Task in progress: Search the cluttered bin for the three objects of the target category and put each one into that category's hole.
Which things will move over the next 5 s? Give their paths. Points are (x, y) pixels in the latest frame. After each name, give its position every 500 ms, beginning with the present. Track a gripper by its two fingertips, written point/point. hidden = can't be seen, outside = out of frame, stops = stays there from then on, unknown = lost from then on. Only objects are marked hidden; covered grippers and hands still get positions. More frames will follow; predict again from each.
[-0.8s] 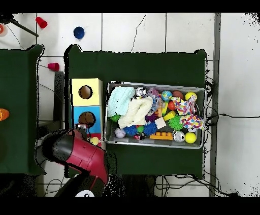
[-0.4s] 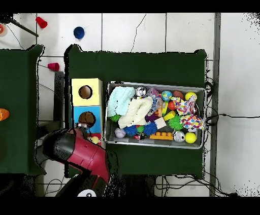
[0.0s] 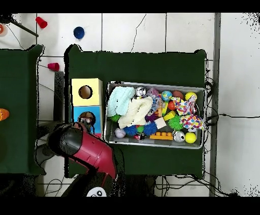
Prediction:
robot gripper: (84, 129)/(96, 131) (94, 119)/(105, 121) (103, 112)/(114, 115) (100, 114)/(111, 117) (86, 124)/(98, 125) (80, 134)/(92, 134) (83, 139)/(94, 140) (83, 144)/(92, 145) (82, 148)/(88, 150) (82, 150)/(86, 152) (84, 150)/(88, 151)

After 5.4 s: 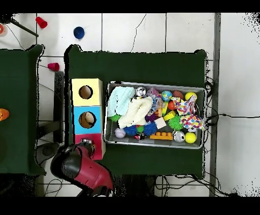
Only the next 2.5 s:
robot gripper: (87, 148)/(91, 149) (88, 149)/(92, 150) (87, 152)/(91, 153) (96, 151)/(104, 152) (109, 145)/(119, 146) (114, 141)/(125, 142)

